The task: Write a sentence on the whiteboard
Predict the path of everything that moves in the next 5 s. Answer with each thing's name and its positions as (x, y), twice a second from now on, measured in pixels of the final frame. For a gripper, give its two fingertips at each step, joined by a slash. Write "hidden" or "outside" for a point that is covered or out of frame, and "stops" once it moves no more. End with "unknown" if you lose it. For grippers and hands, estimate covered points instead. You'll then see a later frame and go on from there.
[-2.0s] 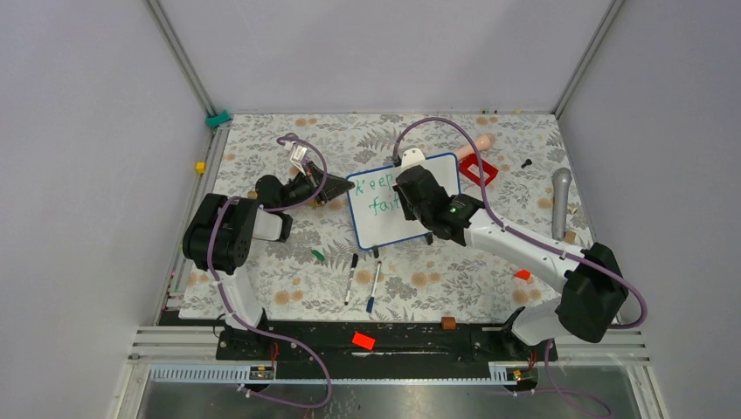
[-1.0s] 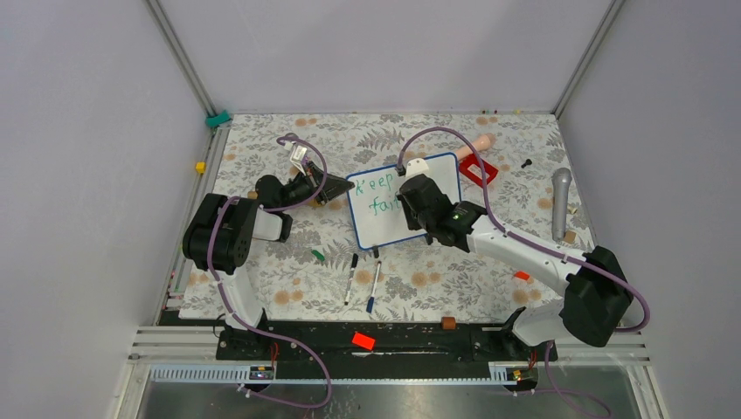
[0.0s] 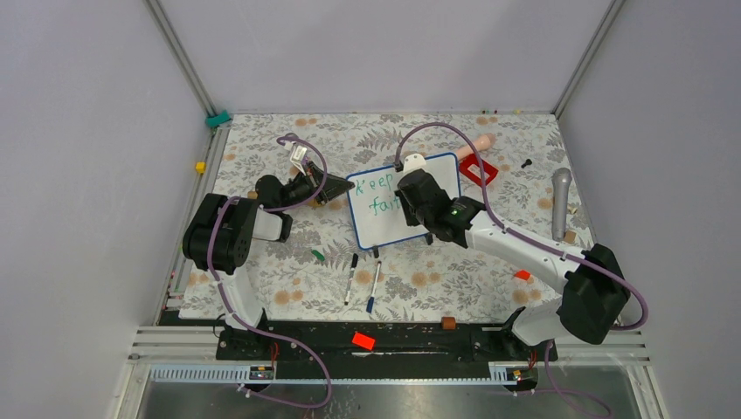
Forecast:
green-ink marker: (398, 193) (399, 192) (402, 192) (405, 197) (411, 196) (424, 192) (430, 190) (431, 190) (432, 194) (427, 196) (425, 193)
robot's right gripper: (409, 207)/(411, 207) (410, 206)/(412, 205) (412, 205)/(414, 204) (416, 214)/(418, 213) (418, 213)/(420, 212) (426, 204)/(428, 204) (435, 202)/(438, 202) (428, 202)/(431, 202) stops

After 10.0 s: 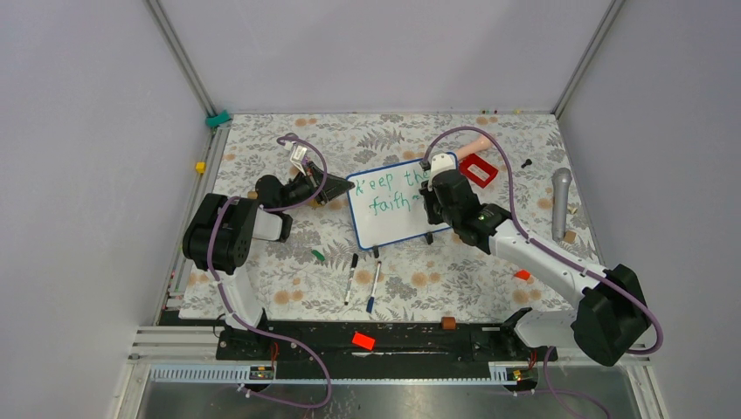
green-ink marker: (423, 192) (424, 193) (423, 193) (423, 192) (422, 190) (423, 185) (424, 183) (432, 184) (446, 189) (441, 190) (436, 187)
robot's right gripper: (427, 205)/(429, 204) (428, 206)/(430, 206) (425, 209)/(427, 209) (426, 206)/(428, 205) (424, 205)/(426, 204) (424, 200)/(426, 200) (425, 196)/(427, 196) (426, 193)/(429, 192) (442, 197)/(444, 196) stops

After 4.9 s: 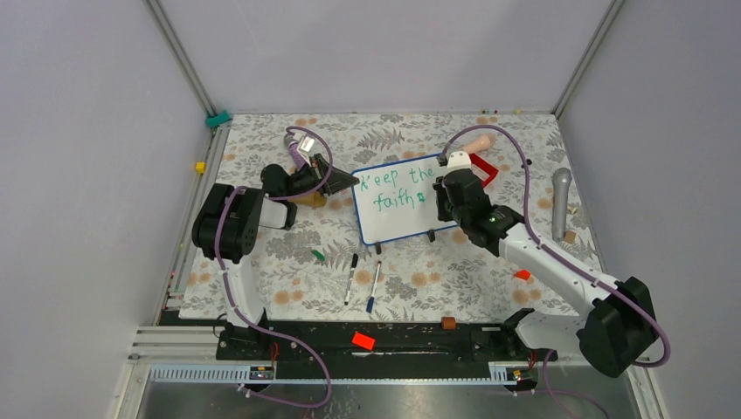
green-ink marker: (437, 188) (431, 182) (430, 183) (432, 185) (433, 187) (437, 184) stops

